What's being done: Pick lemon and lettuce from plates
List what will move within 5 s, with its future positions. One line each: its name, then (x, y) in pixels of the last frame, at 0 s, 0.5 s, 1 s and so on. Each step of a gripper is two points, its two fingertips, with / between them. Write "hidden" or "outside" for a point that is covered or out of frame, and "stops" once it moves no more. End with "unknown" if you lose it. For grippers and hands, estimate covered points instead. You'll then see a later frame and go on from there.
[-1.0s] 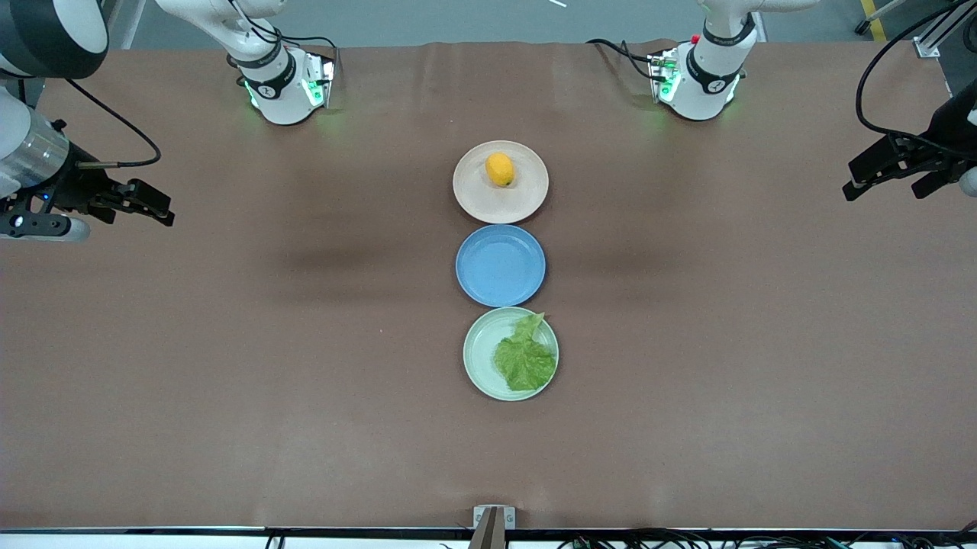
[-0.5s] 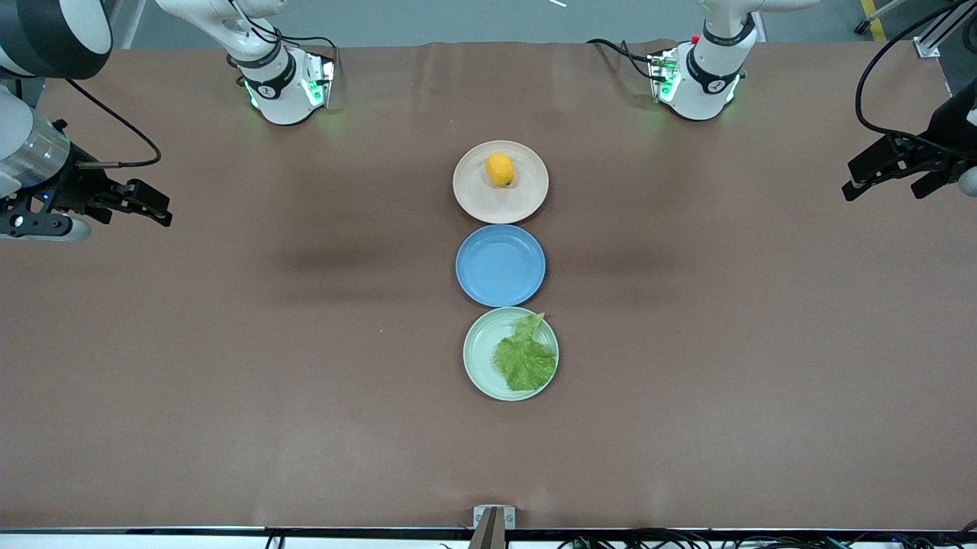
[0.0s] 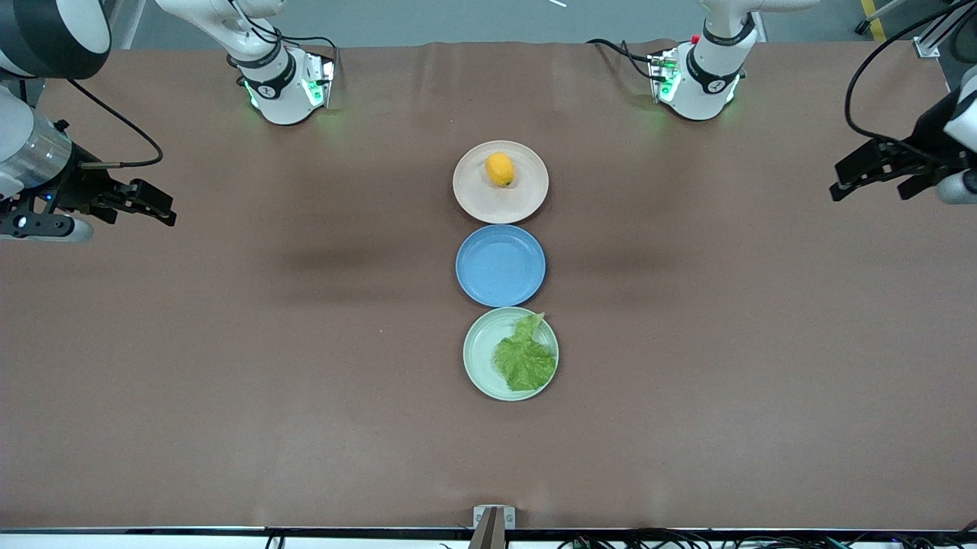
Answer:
yellow lemon: (499, 169) (499, 169) (499, 169) (499, 169) (499, 169) (499, 169) (501, 171) (498, 172) (488, 191) (407, 235) (322, 281)
green lettuce leaf: (525, 357) (525, 357) (525, 357) (525, 357) (525, 357) (525, 357) (525, 357) (525, 357) (525, 357) (563, 347) (604, 336)
robot's left gripper: (834, 197)/(896, 195) (704, 240)/(758, 239) (616, 279)/(663, 272) (570, 307)/(612, 295) (539, 339)/(574, 321) (522, 363)/(550, 341) (517, 358)/(540, 340) (521, 358)/(543, 341) (527, 354)/(535, 347) (528, 359)/(529, 359) (577, 360)/(578, 359)
robot's right gripper: (117, 219)/(171, 221) (137, 228)/(191, 229) (277, 207)/(327, 207) (399, 173)/(446, 177) (465, 162)/(506, 159) (478, 174)/(515, 170) (478, 170)/(514, 164) (482, 172)/(513, 167) (476, 190)/(502, 189) (328, 253)/(358, 256) (254, 290)/(281, 295)

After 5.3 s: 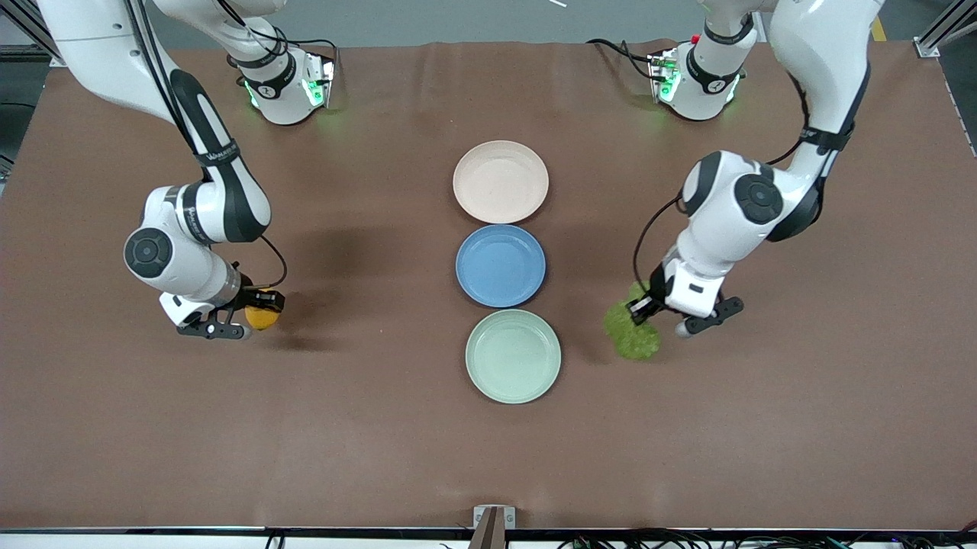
green lettuce leaf: (632, 328) (656, 304) (676, 287) stops
robot's left gripper: (637, 321)/(638, 320) (678, 287)/(679, 287) (683, 282)/(685, 282) (690, 284)/(712, 284) (742, 250)/(792, 249) (809, 221)/(869, 217) (832, 203)/(892, 198) (840, 195)/(900, 189) (845, 195)/(904, 188) stops
robot's right gripper: (251, 307)/(278, 309) (261, 317)/(287, 319) (253, 317)/(288, 319) (204, 317)/(248, 316) (106, 289)/(161, 285) (82, 279)/(141, 275) (83, 268)/(141, 262) (102, 230)/(160, 223) (90, 211)/(149, 204) (90, 204)/(150, 197) (88, 201)/(149, 194)

